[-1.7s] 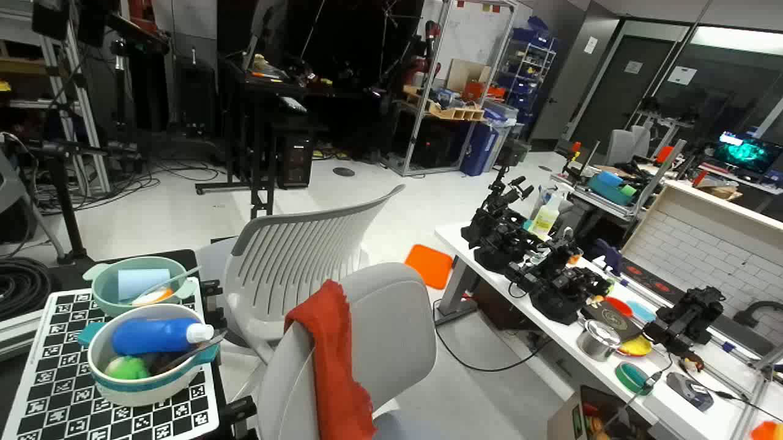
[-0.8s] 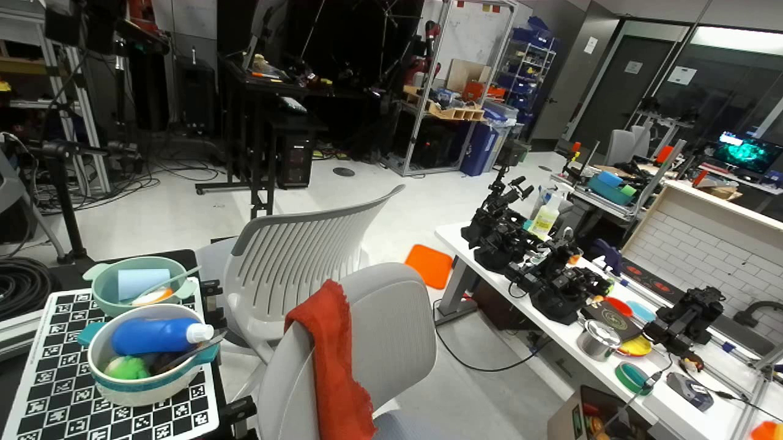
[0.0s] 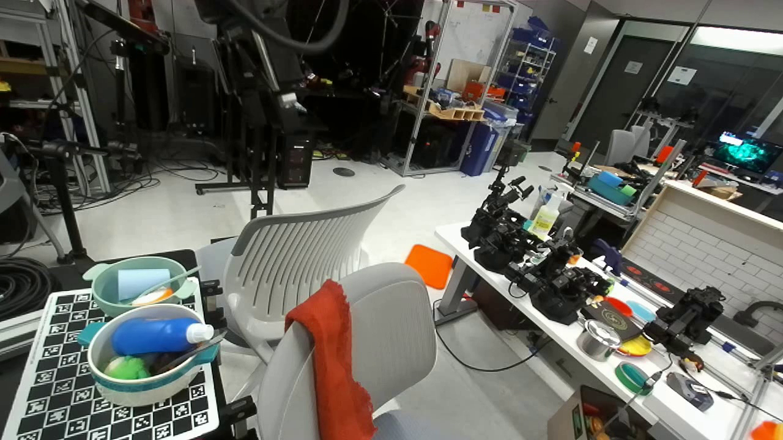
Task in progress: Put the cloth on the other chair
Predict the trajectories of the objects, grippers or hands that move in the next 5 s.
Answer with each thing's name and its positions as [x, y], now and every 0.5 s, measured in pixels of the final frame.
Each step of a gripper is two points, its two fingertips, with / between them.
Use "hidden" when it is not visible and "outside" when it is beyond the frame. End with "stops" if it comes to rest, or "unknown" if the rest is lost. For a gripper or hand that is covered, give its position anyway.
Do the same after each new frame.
red cloth: [333, 363] [333, 363] [333, 363] [333, 363] [333, 363] [333, 363] [335, 363] [337, 362] [340, 362] [356, 295] [397, 200]
gripper: [291, 129]/[261, 126] [332, 203]/[289, 189] [344, 253]/[300, 236] [350, 293]/[308, 273] [342, 310]/[300, 291] [340, 312]/[298, 294] [339, 313]/[300, 296] [326, 317]/[310, 310] [328, 306]/[321, 303] [357, 241]/[352, 240] [407, 141]/[401, 142]

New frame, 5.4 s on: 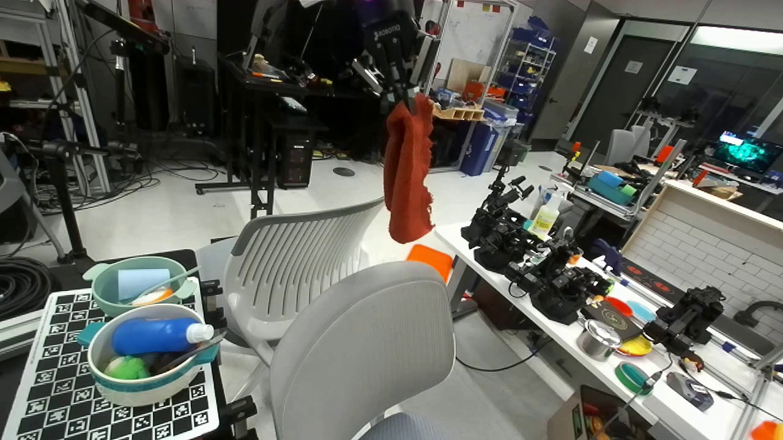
red cloth: [409, 166] [382, 144] [355, 144] [340, 116] [334, 120] [332, 147] [333, 169] [341, 182] [349, 194] [352, 207] [349, 221]
gripper: [413, 115]/[407, 116] [387, 90]/[382, 91] [351, 93]/[347, 94] [332, 70]/[328, 71] [340, 13]/[336, 16] [336, 62]/[332, 64] [322, 124]/[318, 125] [320, 141]/[316, 141] [341, 152]/[337, 153] [361, 158]/[357, 158] [350, 162]/[347, 162]

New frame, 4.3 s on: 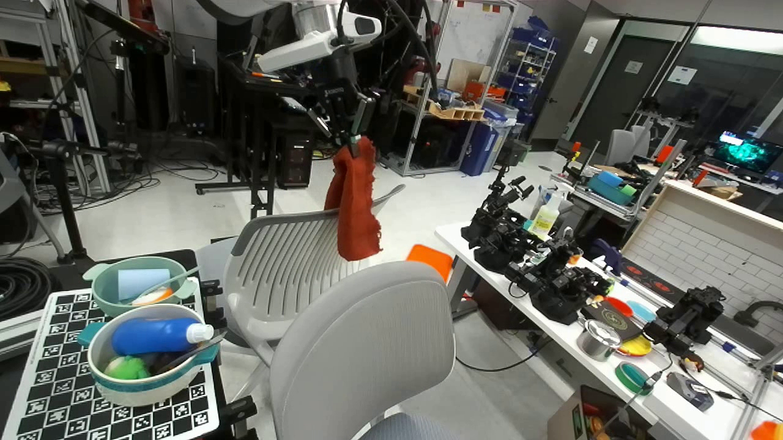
red cloth: [354, 200] [351, 214] [347, 228] [345, 239] stops
gripper: [355, 156]/[351, 156] [357, 162]/[354, 163] [349, 162]/[345, 162] [371, 159]/[354, 159] [366, 151]/[337, 147] [344, 165]/[319, 155] [352, 177]/[328, 164] [361, 203]/[337, 188] [370, 216]/[346, 201] [371, 211]/[354, 200] [365, 204]/[359, 200]

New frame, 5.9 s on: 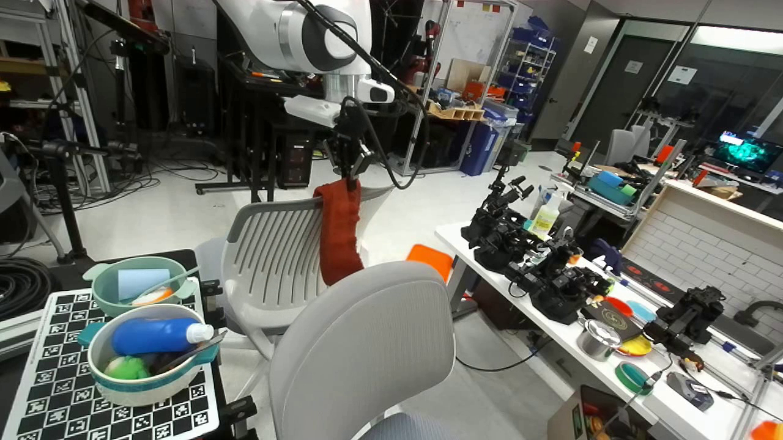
red cloth: [340, 230] [343, 185] [347, 160] [352, 162] [356, 169] [359, 179] [348, 225] [343, 248] [380, 246] stops
gripper: [352, 189]/[348, 187] [349, 134]/[345, 133] [356, 109]/[351, 108] [381, 45]/[376, 46] [391, 46]/[384, 46] [381, 108]/[374, 108] [372, 157]/[365, 155] [371, 179]/[363, 177] [406, 175]/[398, 174] [429, 167]/[420, 166] [407, 176]/[399, 175]

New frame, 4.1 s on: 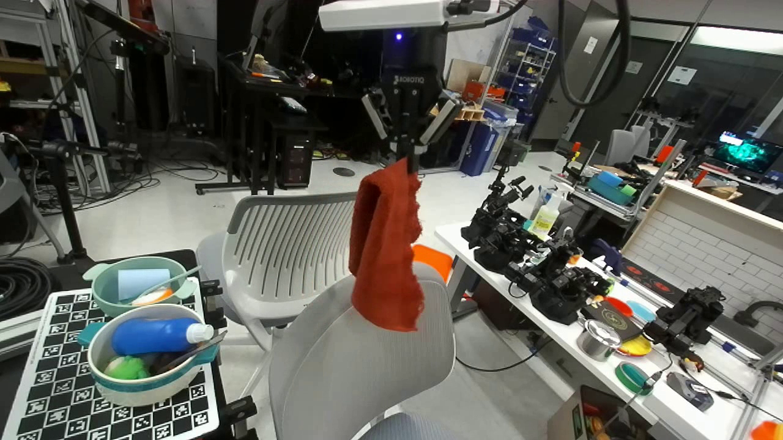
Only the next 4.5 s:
red cloth: [385, 246] [382, 244] [378, 243] [376, 241] [380, 225] [378, 214] [376, 221] [374, 242] [373, 266] [371, 291]
gripper: [412, 173]/[404, 171] [428, 168]/[420, 167] [403, 177]/[395, 176] [387, 175]/[379, 174] [393, 161]/[386, 160] [391, 149]/[384, 149] [388, 156]/[382, 155] [386, 185]/[379, 184] [383, 213]/[377, 212] [378, 230]/[373, 229]

